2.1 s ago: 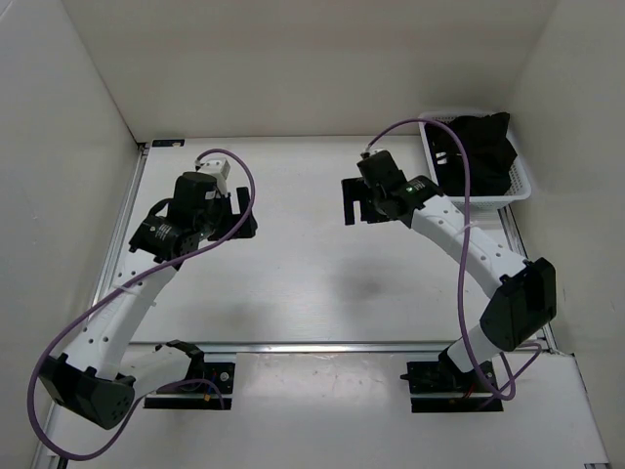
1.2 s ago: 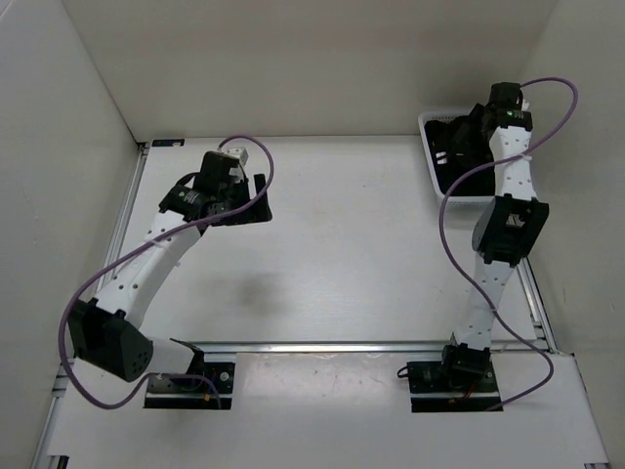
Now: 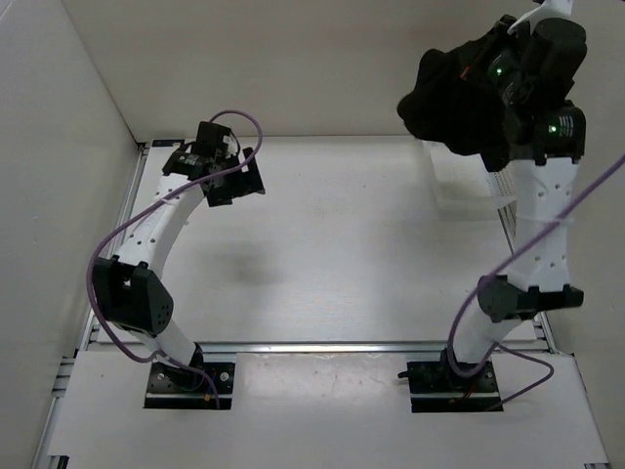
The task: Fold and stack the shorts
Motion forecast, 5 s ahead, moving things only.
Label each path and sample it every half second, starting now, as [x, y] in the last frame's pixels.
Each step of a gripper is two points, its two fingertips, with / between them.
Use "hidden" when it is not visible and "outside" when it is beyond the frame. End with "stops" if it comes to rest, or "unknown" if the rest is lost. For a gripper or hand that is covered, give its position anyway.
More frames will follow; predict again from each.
black shorts: [464, 99] [375, 207] [328, 276] [316, 265] [297, 219] [305, 192] [328, 231] [328, 231] [328, 231] [329, 230] [331, 221]
robot's left gripper: [232, 200]/[262, 190] [175, 188]/[204, 171] [232, 239]/[258, 227] [261, 234]/[262, 234] [261, 131]/[264, 130] [337, 213]/[368, 217] [259, 237]/[288, 229] [260, 246]/[285, 235] [238, 201]/[259, 186] [256, 182]/[256, 182] [237, 164]/[237, 164]
robot's right gripper: [462, 49]/[462, 49] [361, 138]/[377, 138] [356, 208]/[385, 208] [374, 230]/[404, 231] [395, 206]/[426, 212] [434, 210]/[465, 224] [381, 253]/[411, 257] [341, 238]/[366, 240] [346, 221]/[364, 229] [349, 217]/[349, 217] [366, 179]/[366, 179]

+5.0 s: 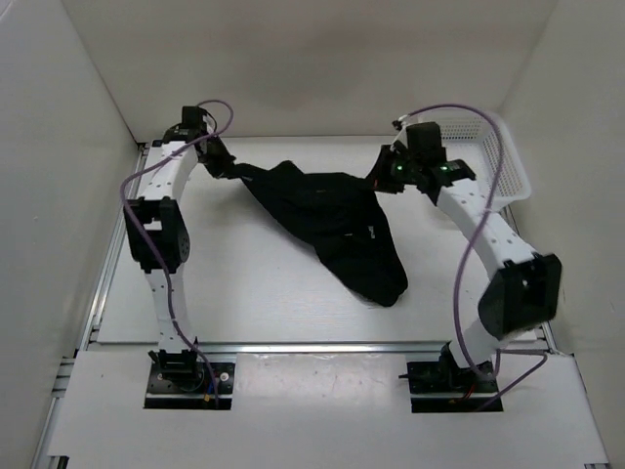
black shorts: [334, 224] [299, 196] [301, 236] [312, 257] [313, 253] [313, 253] [307, 252] [301, 250] [302, 248] [306, 236] [311, 218]
robot's left gripper: [241, 173]/[241, 173] [188, 147]/[188, 147] [205, 125]/[205, 125] [218, 183]/[237, 175] [252, 276]/[277, 271] [264, 292]/[264, 292] [210, 242]/[218, 238] [207, 266]/[229, 250] [229, 317]/[247, 300] [237, 289]/[237, 289] [232, 226]/[247, 219]
robot's right gripper: [362, 185]/[362, 185] [406, 188]/[406, 188] [403, 170]/[403, 170] [387, 183]/[404, 187] [393, 273]/[413, 280] [392, 277]/[413, 286] [386, 272]/[408, 283] [380, 283]/[399, 295] [382, 290]/[382, 290] [389, 277]/[389, 277] [388, 257]/[388, 257]

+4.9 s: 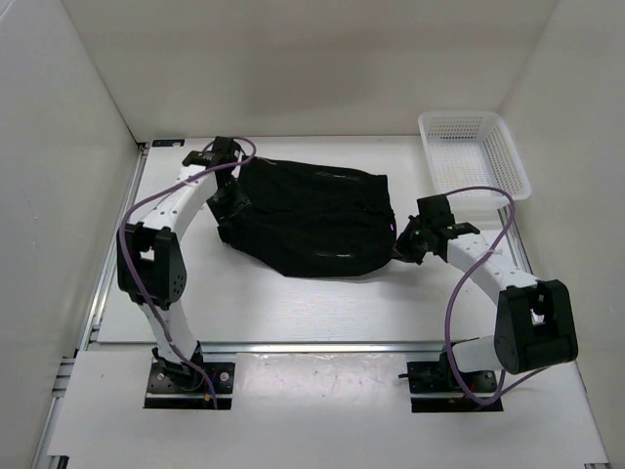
black shorts: [311, 218] [311, 220] [311, 222] [311, 222] [312, 219] [312, 231] [311, 232] [311, 233] [310, 232] [308, 228] [305, 193]
robot's left gripper: [232, 226]/[245, 219] [223, 238]/[223, 238] [238, 289]/[254, 278] [249, 270]/[251, 269] [240, 175]/[240, 175] [222, 269]/[242, 260] [212, 302]/[234, 286] [215, 301]/[236, 283] [228, 286]/[228, 286] [230, 282]/[230, 282] [213, 166]/[213, 166]
robot's right gripper: [389, 254]/[389, 254] [389, 257]/[389, 257] [390, 259]/[390, 259] [390, 260]/[390, 260] [387, 205]/[387, 205] [400, 272]/[415, 281] [392, 280]/[410, 296] [382, 281]/[400, 300] [379, 279]/[397, 297] [377, 279]/[377, 279] [387, 189]/[387, 189]

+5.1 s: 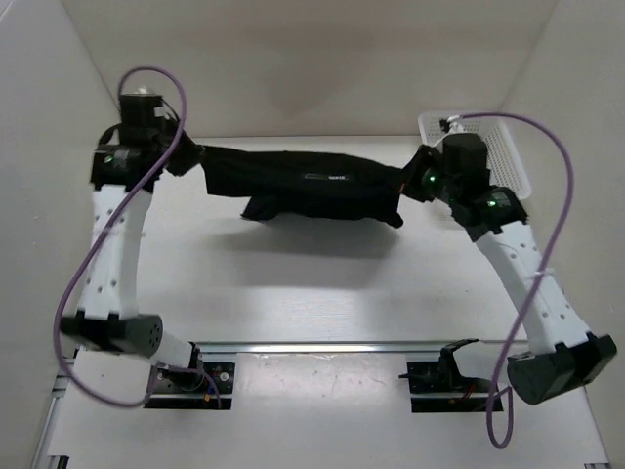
black shorts: [305, 186] [287, 222] [300, 251] [298, 245] [298, 239] [301, 257] [310, 266] [311, 267] [314, 266] [319, 265] [330, 262]
robot's left gripper: [204, 154]/[204, 154] [124, 149]/[124, 149] [190, 144]/[190, 144] [227, 164]/[227, 164] [220, 166]/[220, 166] [219, 222]/[219, 222] [216, 288]/[246, 272] [222, 273]/[242, 263] [209, 268]/[222, 260] [217, 259]/[221, 256] [240, 259]/[240, 259]
robot's right gripper: [390, 180]/[390, 180] [437, 182]/[437, 182] [411, 193]/[411, 193] [374, 196]/[374, 196] [374, 189]/[374, 189] [389, 215]/[389, 215] [393, 256]/[420, 262] [394, 249]/[421, 263] [385, 260]/[403, 280] [400, 262]/[400, 262] [421, 259]/[422, 259]

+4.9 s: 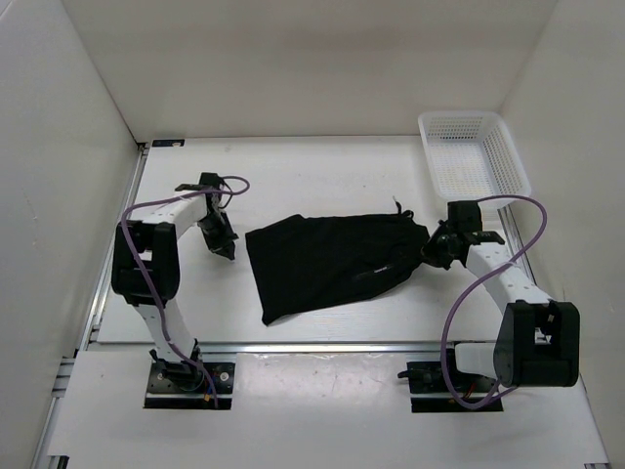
black shorts: [329, 262] [335, 261] [313, 264] [305, 270] [300, 269] [295, 266] [289, 272] [288, 272] [292, 271] [282, 262] [264, 261]
robot's left gripper: [233, 258]/[233, 258] [258, 268]/[258, 268] [259, 268]/[259, 268] [256, 266]/[256, 266] [255, 265]/[255, 265] [255, 265]/[255, 265] [214, 250]/[235, 240] [236, 234]/[242, 232] [266, 254]/[268, 253] [256, 227]/[256, 227] [223, 237]/[225, 236]
robot's right gripper: [420, 257]/[420, 257] [423, 250]/[424, 250] [331, 226]/[331, 226] [299, 264]/[299, 264] [309, 238]/[309, 238] [287, 243]/[288, 242] [258, 285]/[280, 260] [320, 252]/[336, 246] [341, 250]/[365, 245] [348, 253]/[371, 248] [348, 253]/[371, 249]

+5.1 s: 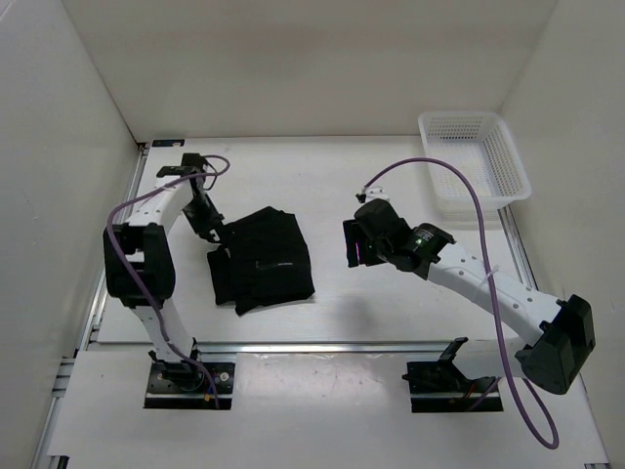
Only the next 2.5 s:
black shorts: [261, 261] [261, 261] [261, 261] [261, 256] [283, 251] [303, 248]
robot's left gripper: [216, 241]/[221, 238] [219, 228]/[219, 228] [240, 271]/[240, 271] [239, 267]/[239, 267] [268, 254]/[269, 254] [273, 228]/[296, 225]
robot's right gripper: [348, 255]/[372, 250] [341, 262]/[359, 258] [293, 258]/[320, 254] [296, 259]/[299, 259] [330, 250]/[330, 250] [368, 221]/[401, 225]

